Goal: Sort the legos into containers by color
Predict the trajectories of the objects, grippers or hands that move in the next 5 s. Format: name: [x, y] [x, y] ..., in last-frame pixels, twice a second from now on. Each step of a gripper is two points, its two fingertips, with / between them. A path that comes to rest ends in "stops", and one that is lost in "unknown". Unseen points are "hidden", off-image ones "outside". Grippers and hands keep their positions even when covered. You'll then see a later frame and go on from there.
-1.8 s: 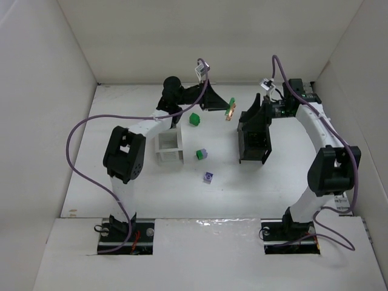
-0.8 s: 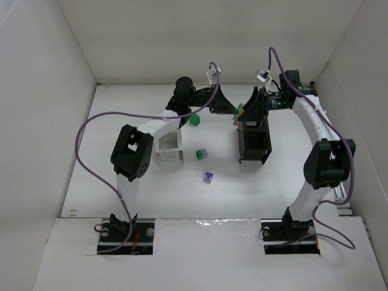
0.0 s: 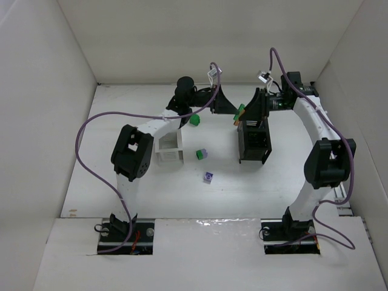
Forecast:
flat green lego plate: [239, 112] [229, 102] [223, 99] [212, 98] [195, 96] [178, 108] [171, 115] [169, 119] hidden hidden hidden
flat orange lego plate: [239, 118] [248, 122] [258, 131] [256, 128] [255, 134] hidden hidden hidden hidden hidden hidden
robot's left gripper: [238, 111]/[239, 111] [229, 102]/[229, 102] [222, 99]/[224, 99] [212, 98]/[215, 99] [194, 94]/[199, 95] [176, 110]/[180, 111] [171, 115]/[176, 116] [162, 116]/[175, 118] [144, 93]/[164, 94] [126, 94]/[147, 92] [116, 100]/[136, 96]
robot's right gripper: [239, 118]/[239, 116] [248, 123]/[248, 120] [257, 132]/[260, 127] [255, 127]/[260, 123] [253, 132]/[262, 125] [250, 130]/[264, 117] [245, 131]/[259, 118] [244, 131]/[257, 118] [219, 139]/[225, 121] [196, 123]/[205, 111] [194, 119]/[203, 107]

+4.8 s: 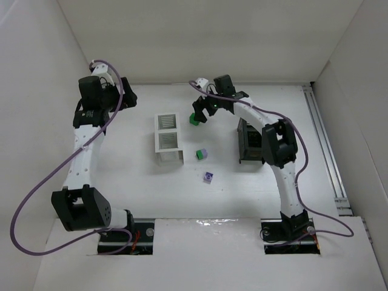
green lego brick: [193, 119] [193, 119] [193, 119] [193, 119] [193, 119] [193, 119] [193, 119] [197, 118] [214, 100] [202, 123] [197, 125]
wide green lego piece: [196, 119] [196, 119] [196, 119] [196, 119] [196, 119] [196, 119] [196, 119] [200, 118] [218, 100] [207, 123] [201, 125]
robot's left gripper: [116, 100]/[136, 96] [117, 101]/[137, 97] [118, 101]/[137, 97] [119, 102]/[139, 98] [120, 102]/[139, 98] [121, 103]/[140, 99] [122, 104]/[140, 100] [135, 104]/[151, 104] [165, 104]/[174, 114] [183, 116]/[189, 128] [188, 121]/[191, 135]
robot's right gripper: [194, 119]/[203, 107] [196, 126]/[203, 113] [195, 129]/[202, 116] [196, 127]/[202, 116] [195, 127]/[201, 117] [194, 123]/[198, 114] [195, 124]/[198, 117] [202, 126]/[205, 121] [220, 105]/[220, 98] [208, 128]/[207, 121] [203, 129]/[201, 122]

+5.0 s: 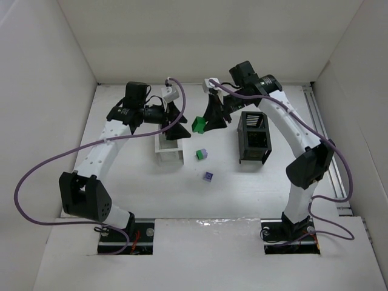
green lego brick: [196, 125] [193, 125] [193, 126] [186, 121] [177, 110] [168, 109] [167, 113] [171, 126] stops
wide green lego piece: [201, 125] [198, 126] [198, 126] [202, 131] [211, 131] [212, 128] [211, 126] [205, 109] [170, 106] [168, 122] [171, 127]
robot's left gripper: [188, 121]/[191, 135] [192, 117]/[194, 130] [195, 122]/[196, 129] [193, 124]/[194, 129] [177, 108]/[180, 111] [167, 108]/[172, 109] [165, 111]/[171, 113] [152, 102]/[171, 104] [115, 92]/[137, 88] [112, 102]/[135, 98] [114, 104]/[136, 101]
robot's right gripper: [203, 129]/[201, 122] [199, 131]/[197, 124] [198, 130]/[196, 123] [201, 134]/[199, 128] [213, 134]/[212, 129] [213, 131]/[213, 125] [212, 130]/[212, 124] [205, 114]/[207, 108] [167, 109]/[169, 103] [166, 120]/[172, 111] [199, 126]/[205, 115]

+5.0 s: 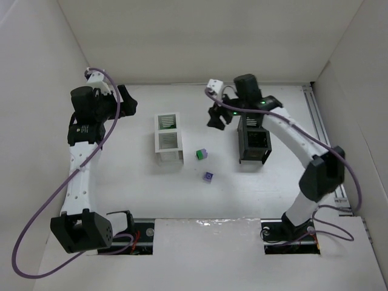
purple square lego brick: [208, 177] [208, 177] [208, 177] hidden hidden [198, 133] hidden hidden hidden hidden hidden
robot's left gripper: [114, 104]/[136, 101] [114, 105]/[136, 103] [112, 108]/[135, 106] [111, 108]/[134, 106] [111, 108]/[134, 106] [113, 108]/[136, 106] [113, 108]/[135, 106] [113, 113]/[136, 111] [116, 113]/[138, 111] stops
robot's right gripper: [206, 125]/[211, 113] [217, 172]/[217, 159] [208, 184]/[212, 170] [202, 183]/[209, 169] [205, 176]/[207, 173] [196, 135]/[198, 130] [173, 138]/[174, 134] [168, 142]/[169, 135] [169, 146]/[171, 134] [224, 134]/[226, 119] [218, 150]/[211, 136]

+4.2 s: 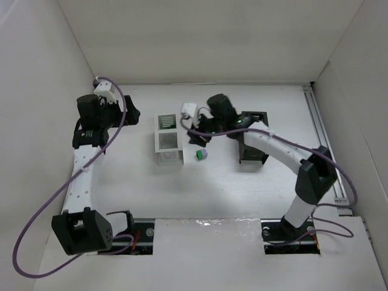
small green lego brick: [199, 155] [199, 155] [199, 155] [199, 155] [199, 155] [200, 155] [206, 151] [206, 136] [195, 133] [189, 138] [188, 137]
lavender lego brick: [204, 153] [204, 153] [204, 153] [204, 153] hidden hidden hidden [207, 128] [202, 132] [196, 136] [194, 137]
robot's left gripper: [117, 113]/[139, 112] [119, 112]/[141, 112] [117, 113]/[139, 112] [117, 114]/[139, 112] [117, 114]/[139, 112] [117, 114]/[139, 112] [118, 112]/[139, 111] [152, 118]/[168, 129] [181, 131]/[188, 150] [185, 131]/[190, 148] [186, 135]/[189, 142]
robot's right gripper: [189, 141]/[192, 130] [229, 141]/[226, 126] [213, 152]/[205, 139] [206, 158]/[197, 147] [209, 161]/[200, 149] [207, 160]/[201, 152] [210, 159]/[206, 153] [211, 135]/[209, 128] [200, 136]/[197, 128] [193, 143]/[191, 135] [190, 142]/[187, 134]

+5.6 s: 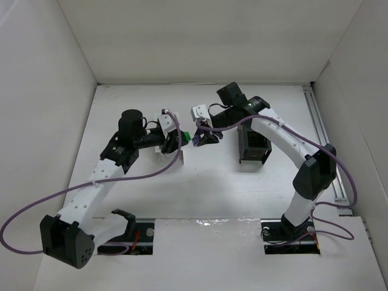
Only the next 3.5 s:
small green lego brick: [186, 137] [175, 125] [168, 116] [168, 118] [168, 125] stops
lavender lego brick: [196, 141] [202, 138] [205, 135] [200, 133] [190, 132] [173, 139] [169, 144] [169, 146]
robot's left gripper: [185, 135]/[188, 141] [175, 120]/[180, 124] [165, 114]/[170, 116] [166, 114]/[172, 116] [143, 99]/[163, 101] [123, 108]/[146, 107] [121, 115]/[144, 114] [130, 117]/[152, 117]
robot's right gripper: [197, 144]/[195, 136] [211, 143]/[210, 136] [205, 138]/[206, 131] [202, 136]/[202, 129] [189, 136]/[189, 128] [172, 143]/[172, 136] [176, 145]/[178, 128] [236, 107]/[253, 94]

